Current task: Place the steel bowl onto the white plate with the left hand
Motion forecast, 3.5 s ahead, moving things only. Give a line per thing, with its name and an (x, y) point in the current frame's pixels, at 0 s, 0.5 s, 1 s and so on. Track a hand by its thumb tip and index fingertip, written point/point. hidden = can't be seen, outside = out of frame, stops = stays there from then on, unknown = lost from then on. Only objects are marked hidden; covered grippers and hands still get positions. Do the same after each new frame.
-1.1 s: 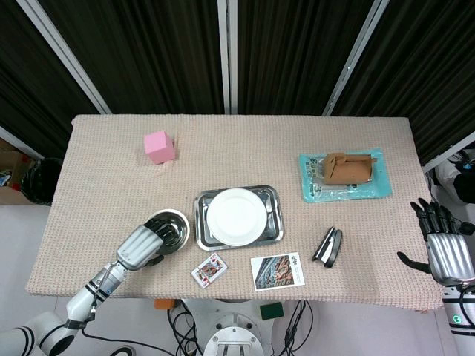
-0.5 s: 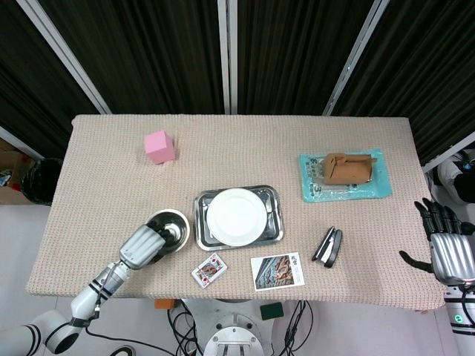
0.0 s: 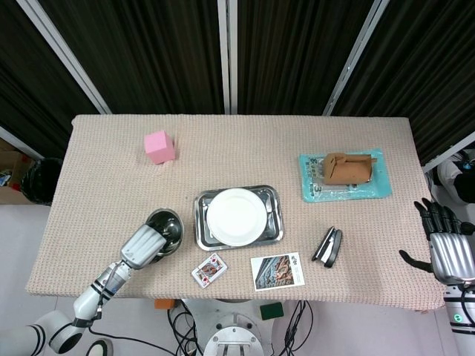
steel bowl: (163, 232) (181, 222) (219, 212) (235, 212) stops
left robot hand: (163, 253)/(170, 240) (181, 243)/(188, 230) (219, 232)/(227, 219) (237, 231)/(245, 219) (232, 232)/(241, 219) (233, 233)/(241, 219) (230, 233)/(240, 219) (170, 225)/(185, 207)
right robot hand: (399, 251)/(415, 202) (401, 249)/(418, 200) (406, 248)/(424, 198) (409, 248)/(427, 199) (409, 248)/(427, 199) (409, 248)/(427, 200) (410, 248)/(427, 200) (413, 251)/(429, 202)

